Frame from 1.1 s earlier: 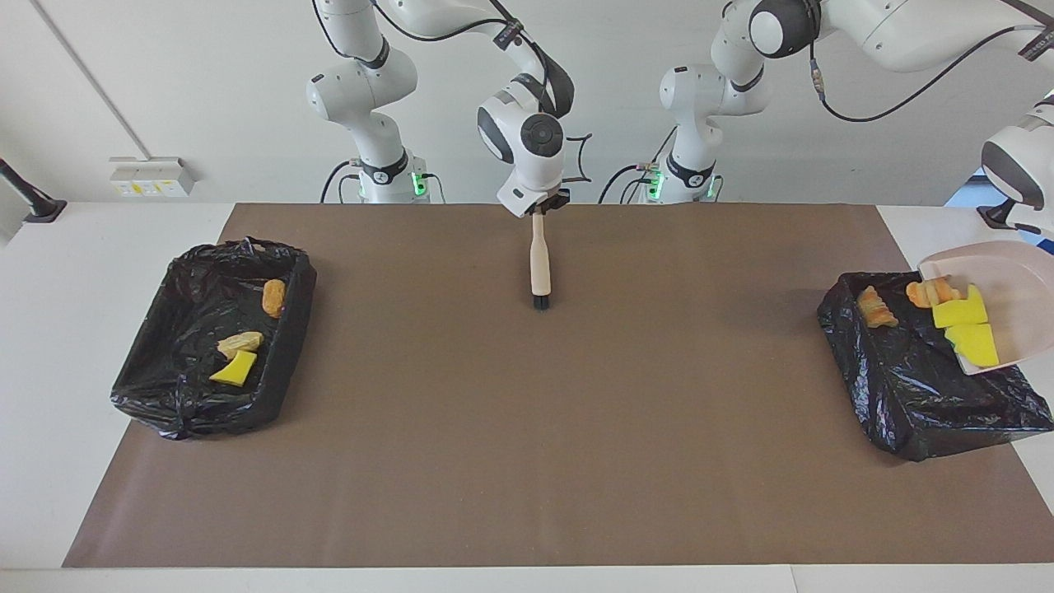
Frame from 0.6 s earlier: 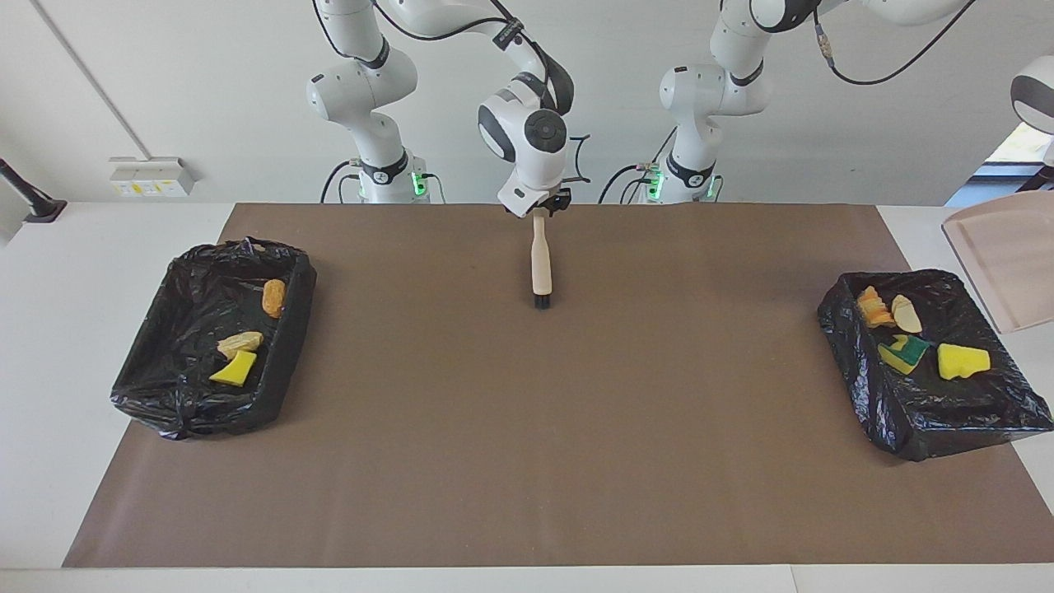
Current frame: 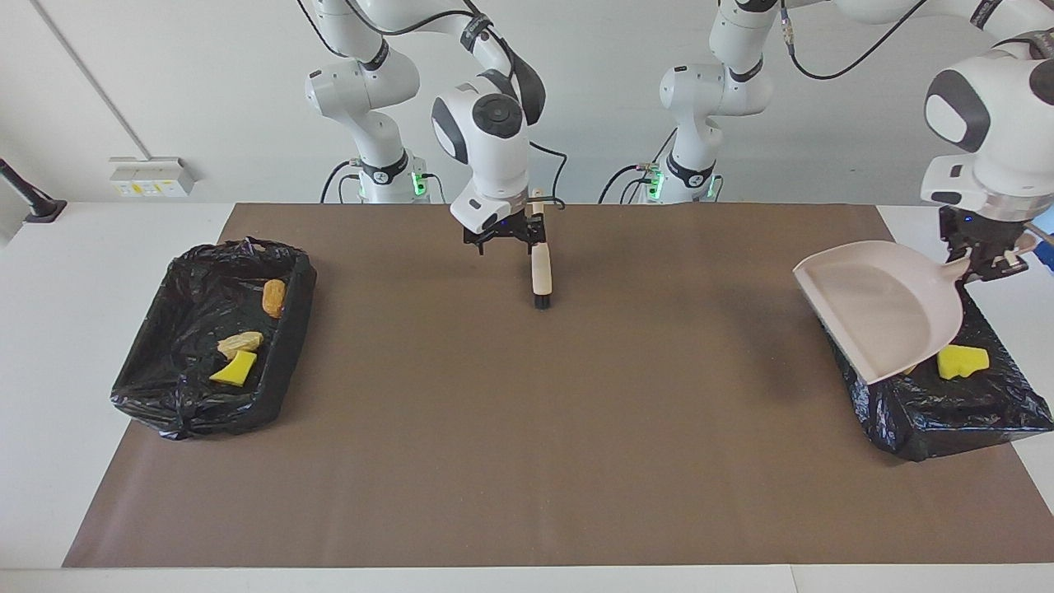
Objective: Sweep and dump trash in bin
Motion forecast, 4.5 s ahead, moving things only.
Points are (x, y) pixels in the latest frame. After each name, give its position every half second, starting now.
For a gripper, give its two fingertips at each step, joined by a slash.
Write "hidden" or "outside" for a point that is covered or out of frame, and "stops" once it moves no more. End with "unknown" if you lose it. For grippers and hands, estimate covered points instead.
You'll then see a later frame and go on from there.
pale pink dustpan: (886, 305) (725, 349) (660, 364) (590, 375) (565, 387) stops
robot's left gripper: (964, 263)/(977, 277) (766, 294)/(781, 304) (626, 315)/(642, 318) (559, 320)/(574, 320) (538, 339)/(560, 337) (560, 324)/(606, 325) (669, 300)/(718, 296) (738, 257)/(789, 257) (804, 204)/(863, 206) (830, 191)/(890, 195)
robot's right gripper: (486, 250)/(530, 250) (432, 275)/(481, 278) (355, 271)/(410, 273) (257, 232)/(316, 239) (194, 193)/(254, 201) (213, 185)/(272, 191) (219, 188)/(278, 191) (221, 189)/(281, 191) (235, 191)/(293, 190) (237, 191)/(296, 190)

